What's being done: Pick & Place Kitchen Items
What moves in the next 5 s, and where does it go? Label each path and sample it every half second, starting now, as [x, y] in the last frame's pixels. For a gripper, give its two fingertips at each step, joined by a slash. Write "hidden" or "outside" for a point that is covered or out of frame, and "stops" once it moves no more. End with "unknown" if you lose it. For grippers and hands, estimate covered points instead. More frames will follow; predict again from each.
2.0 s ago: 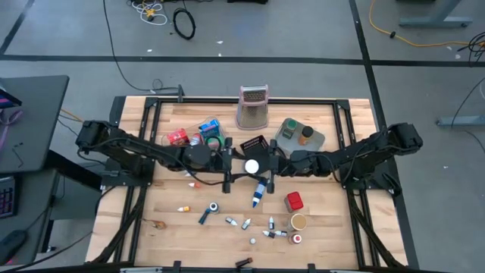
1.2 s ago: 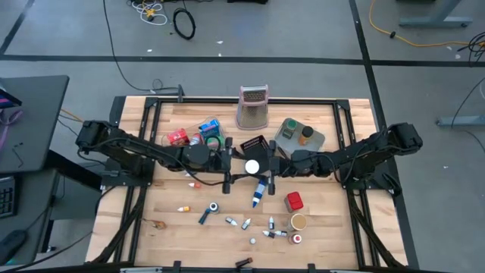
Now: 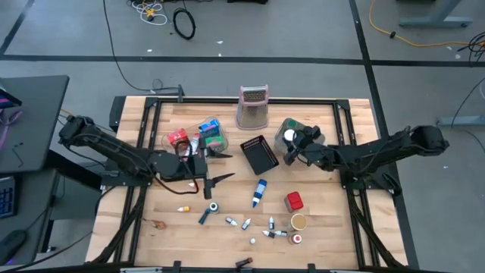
robot's right gripper: [283, 138]/[290, 131] [281, 137]/[287, 130] [278, 135]/[286, 125] [269, 159]/[270, 146] [278, 194]/[275, 177] [284, 195]/[286, 179] [292, 199]/[300, 189] [289, 205]/[299, 195] [289, 204]/[299, 193] [287, 204]/[297, 193] [288, 200]/[295, 193]

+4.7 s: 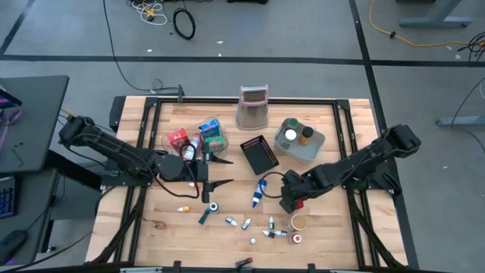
red-lidded square spice container: [294, 202] [296, 193] [297, 184] [308, 155] [306, 148] [301, 147] hidden hidden hidden hidden [296, 143]
robot's right gripper: [286, 201]/[296, 191] [287, 198]/[294, 191] [286, 184]/[292, 177] [298, 149]/[304, 140] [295, 144]/[300, 135] [292, 147]/[296, 137] [288, 142]/[293, 131] [288, 140]/[293, 129] [284, 158]/[288, 146] [284, 192]/[283, 178] [290, 217]/[287, 202]

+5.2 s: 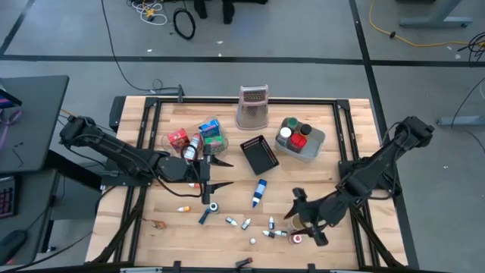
tan-lidded jar: [297, 222] [297, 222] [297, 222] [297, 222] [297, 222] [298, 222] [298, 222] [297, 223] [296, 221] [293, 200] [298, 163]
robot's right gripper: [290, 234]/[284, 218] [275, 218]/[271, 202] [272, 213]/[271, 196] [274, 218]/[272, 196] [289, 234]/[282, 214] [292, 231]/[286, 212] [294, 233]/[287, 215] [296, 237]/[288, 219] [292, 232]/[286, 216] [282, 210]/[282, 194] [290, 152]/[302, 142]

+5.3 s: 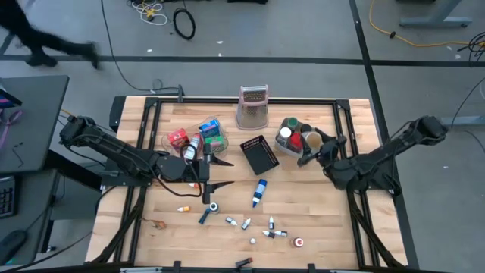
tan-lidded jar: [311, 143] [314, 136] stops
robot's left gripper: [233, 166]/[234, 182] [233, 166]/[234, 182] [233, 166]/[234, 182] [234, 165]/[234, 181] [234, 165]/[234, 181] [233, 166]/[234, 182] [233, 166]/[233, 182] [228, 186]/[225, 202] [219, 206]/[214, 222] [187, 212]/[183, 225] [157, 222]/[152, 235]
robot's right gripper: [302, 134]/[315, 128] [305, 127]/[318, 122] [314, 128]/[326, 125] [315, 127]/[328, 124] [311, 127]/[323, 125] [311, 128]/[325, 125] [303, 121]/[317, 116] [288, 124]/[296, 111] [292, 129]/[298, 112] [291, 130]/[297, 113] [288, 132]/[294, 115]

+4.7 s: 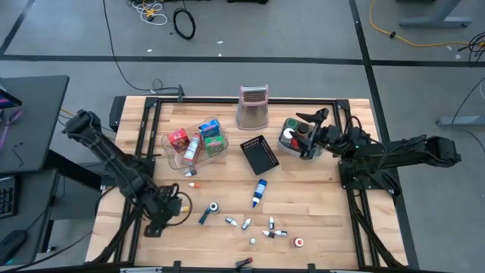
small orange bottle: hidden hidden hidden [202, 184] [224, 165] [235, 160] [239, 160] [241, 160] stops
robot's left gripper: [171, 214]/[167, 228] [158, 217]/[153, 230] [159, 219]/[159, 219] [184, 189]/[184, 189] [220, 158]/[220, 158] [237, 156]/[237, 156] stops
robot's right gripper: [289, 131]/[296, 113] [288, 132]/[294, 115] [289, 131]/[295, 114] [280, 136]/[283, 119] [249, 151]/[251, 136] [239, 159]/[239, 146] [239, 159]/[239, 147] [239, 155]/[239, 150] stops

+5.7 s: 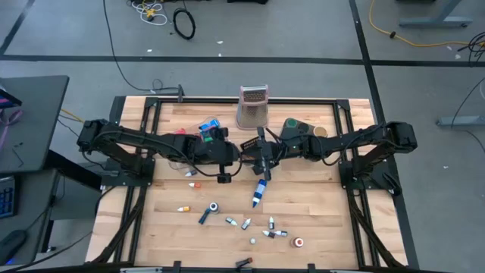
small orange bottle: [245, 162] [246, 161] [248, 161] hidden hidden hidden hidden hidden hidden hidden [311, 149]
robot's left gripper: [241, 155]/[241, 155] [242, 154]/[242, 155] [242, 154]/[242, 155] [240, 144]/[241, 149] [237, 137]/[239, 143] [237, 137]/[239, 143] [237, 137]/[239, 143] [237, 137]/[239, 143] [237, 137]/[239, 143] [239, 155]/[241, 161] [240, 171]/[240, 178]
robot's right gripper: [240, 161]/[239, 154] [239, 153]/[239, 152] [239, 151]/[239, 150] [245, 142]/[245, 142] [292, 129]/[292, 129] [306, 130]/[306, 130] [310, 130]/[310, 130] [311, 132]/[312, 131] [296, 133]/[304, 128] [275, 160]/[277, 149] [267, 191]/[264, 178]

